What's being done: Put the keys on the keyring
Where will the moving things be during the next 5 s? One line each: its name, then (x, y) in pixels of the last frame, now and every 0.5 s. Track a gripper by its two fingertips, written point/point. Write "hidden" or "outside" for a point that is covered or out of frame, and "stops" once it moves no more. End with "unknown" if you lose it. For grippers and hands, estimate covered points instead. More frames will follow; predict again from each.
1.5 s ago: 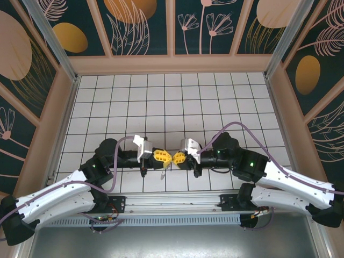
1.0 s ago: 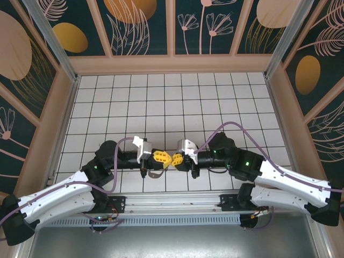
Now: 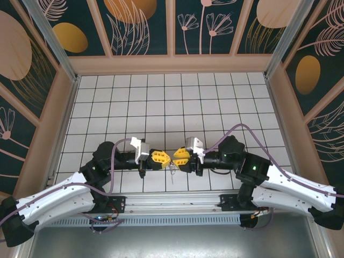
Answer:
robot's left gripper: (170, 159)/(170, 159) (170, 159)/(170, 160) (170, 159)/(170, 160) (169, 151)/(171, 157) (171, 154)/(172, 157) (172, 157)/(173, 157) (170, 159)/(170, 159) (169, 159)/(169, 159) (169, 159)/(169, 159) (173, 159)/(173, 160) (172, 160)/(172, 160)

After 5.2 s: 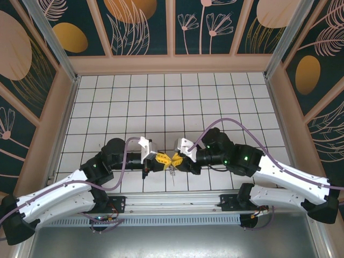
metal keyring plate with rings: (172, 173) (168, 172) (167, 170) (169, 168) (171, 170) (172, 171) (170, 172) (168, 172) (166, 173) (163, 173) (167, 173)

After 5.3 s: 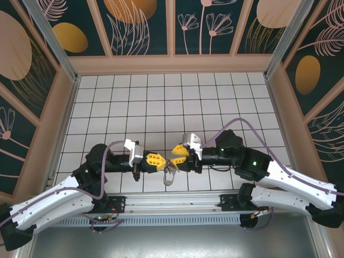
metal keyring plate with rings: (169, 173) (162, 172) (165, 173) (168, 175) (167, 175) (165, 173) (169, 171) (170, 171) (165, 171) (167, 170) (168, 170)
robot's right gripper: (172, 161)/(173, 153) (172, 158)/(174, 148) (169, 161)/(170, 152) (170, 163)/(171, 154) (168, 164)/(168, 160) (169, 163)/(169, 163) (172, 160)/(172, 160) (172, 161)/(172, 159) (169, 163)/(169, 162) (171, 161)/(171, 161) (173, 162)/(173, 162)

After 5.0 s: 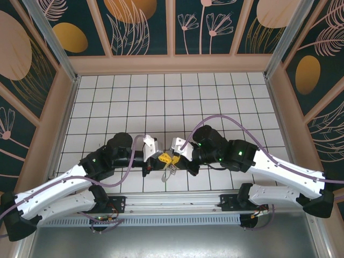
metal keyring plate with rings: (168, 170) (166, 169) (164, 172) (166, 173) (167, 171) (166, 171) (164, 170) (166, 168) (167, 166) (169, 162) (170, 156)
key with black tag: (174, 166) (171, 164) (172, 163) (171, 164) (169, 164) (168, 164) (168, 162) (169, 157) (171, 153) (172, 149) (172, 145)
robot's left gripper: (171, 160)/(171, 161) (168, 160)/(168, 161) (168, 161)/(168, 161) (167, 160)/(167, 161) (166, 158)/(166, 159) (165, 158)/(165, 158) (164, 158)/(164, 158) (163, 157)/(163, 157) (166, 157)/(166, 158) (167, 152)/(167, 153) (166, 149)/(168, 155)
robot's right gripper: (173, 162)/(173, 162) (171, 163)/(172, 159) (170, 166)/(170, 161) (171, 167)/(171, 161) (171, 172)/(172, 163) (167, 169)/(169, 160) (166, 164)/(166, 161) (172, 157)/(172, 157) (172, 155)/(172, 155) (170, 148)/(170, 148) (171, 141)/(171, 141)

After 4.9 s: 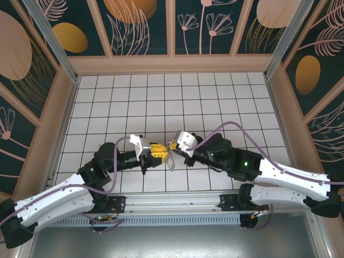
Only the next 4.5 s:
metal keyring plate with rings: (170, 157) (169, 150) (167, 132) (154, 123) (155, 127) (165, 141) stops
key with black tag: (172, 145) hidden hidden hidden hidden hidden (178, 160) stops
robot's left gripper: (167, 149)/(168, 153) (157, 144)/(162, 152) (146, 144)/(154, 151) (138, 143)/(148, 148) (139, 143)/(150, 148) (148, 140)/(159, 147) (155, 133)/(170, 143) (113, 111)/(134, 109) (87, 118)/(107, 112) (89, 120)/(108, 116)
robot's right gripper: (171, 144)/(171, 144) (170, 136)/(170, 136) (166, 122)/(166, 122) (151, 113)/(151, 113) (166, 138)/(166, 138) (178, 156)/(180, 155) (180, 150)/(189, 145) (225, 112)/(244, 113) (232, 122)/(250, 124) (233, 118)/(250, 120)

